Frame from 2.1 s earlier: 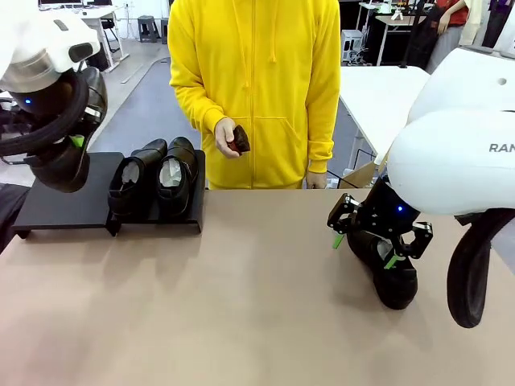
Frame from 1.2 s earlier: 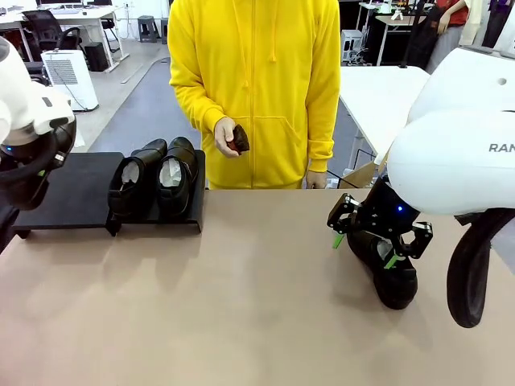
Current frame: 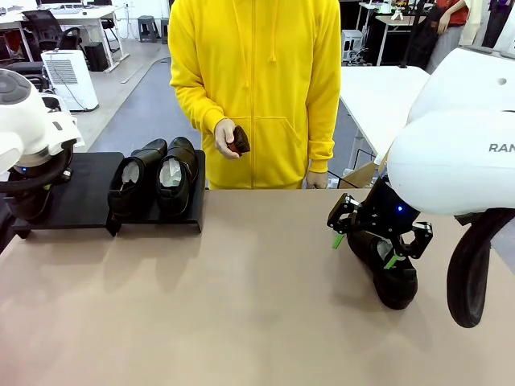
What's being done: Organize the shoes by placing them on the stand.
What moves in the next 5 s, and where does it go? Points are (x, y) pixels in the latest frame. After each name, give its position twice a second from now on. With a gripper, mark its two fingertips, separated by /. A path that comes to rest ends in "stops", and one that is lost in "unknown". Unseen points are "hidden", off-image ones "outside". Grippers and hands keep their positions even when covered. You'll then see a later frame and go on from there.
robot's left gripper: (45, 184)/(44, 184) (53, 186)/(44, 183) (59, 177)/(26, 171) (63, 174)/(20, 167) (65, 175)/(22, 168) (82, 161)/(36, 156) (42, 184)/outside stops
robot's right gripper: (383, 265)/(336, 245) (383, 265)/(336, 245) (383, 265)/(336, 245) (383, 265)/(336, 245) (383, 265)/(336, 245) (383, 265)/(336, 245) (381, 266)/(334, 247) (354, 251)/(312, 239) (383, 240)/(340, 232) (395, 258)/(352, 253) (386, 260)/(347, 259)

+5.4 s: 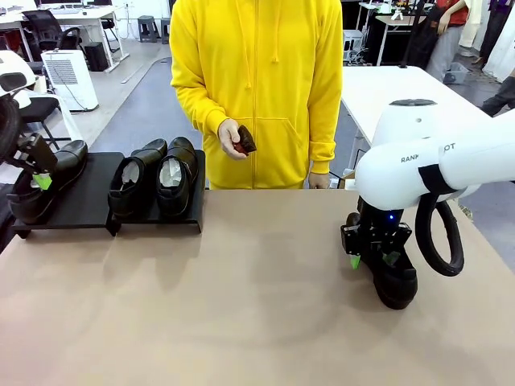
black leather shoe: (383, 262) (382, 261) (363, 261) (276, 277) (240, 294) (237, 298) stops
robot's left gripper: (44, 185)/outside (44, 185)/outside (44, 185)/outside (44, 185)/outside (44, 185)/outside (44, 185)/outside (44, 185)/outside (44, 185)/outside (44, 185)/outside (94, 212)/(43, 199) (139, 270)/(85, 258)
robot's right gripper: (378, 265)/(354, 265) (372, 268)/(367, 268) (355, 255)/(353, 255) (257, 279)/(255, 278) (224, 295)/(218, 293) (236, 283)/(208, 277) (247, 273)/(202, 262) (247, 276)/(203, 264) (247, 274)/(202, 263) (321, 265)/(278, 247) (333, 270)/(290, 249)

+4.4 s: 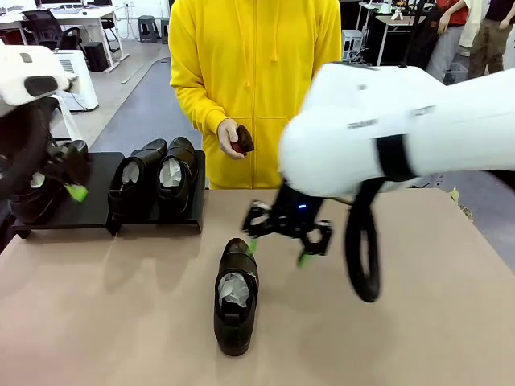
black leather shoe: (237, 298) (237, 298) (237, 298) (237, 298) (237, 298) (237, 298) (234, 297) (232, 296) (232, 297) (206, 260) (140, 183)
robot's left gripper: (80, 198)/(29, 186) (127, 265)/(74, 252) (185, 268)/(135, 266) (215, 294)/(166, 292) (225, 306)/(178, 303) (224, 303)/(180, 301) (221, 302)/(182, 302) (217, 311)/(199, 311) (218, 310)/(216, 310) (196, 291)/(194, 291) (115, 190)/(113, 190)
robot's right gripper: (301, 265)/(257, 250) (339, 270)/(296, 248) (330, 269)/(286, 248) stops

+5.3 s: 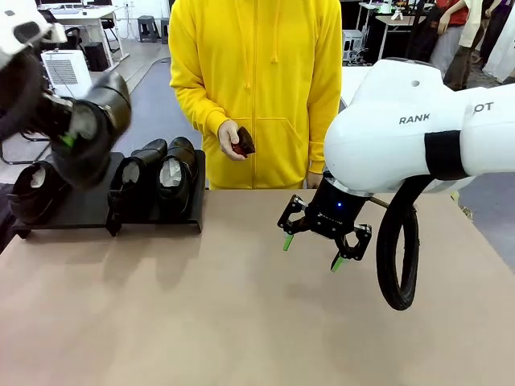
black leather shoe: (92, 131) (77, 125) (72, 123) (88, 153) (90, 163) (90, 169) (91, 176) (91, 181) stops
robot's left gripper: (72, 146)/(70, 146) (52, 135)/(50, 135) (50, 136)/(48, 136) (69, 168)/(68, 168) (71, 176)/(70, 176) (75, 184)/(73, 184) (77, 188)/(74, 188) (78, 172)/(58, 171) (70, 152)/(45, 152) stops

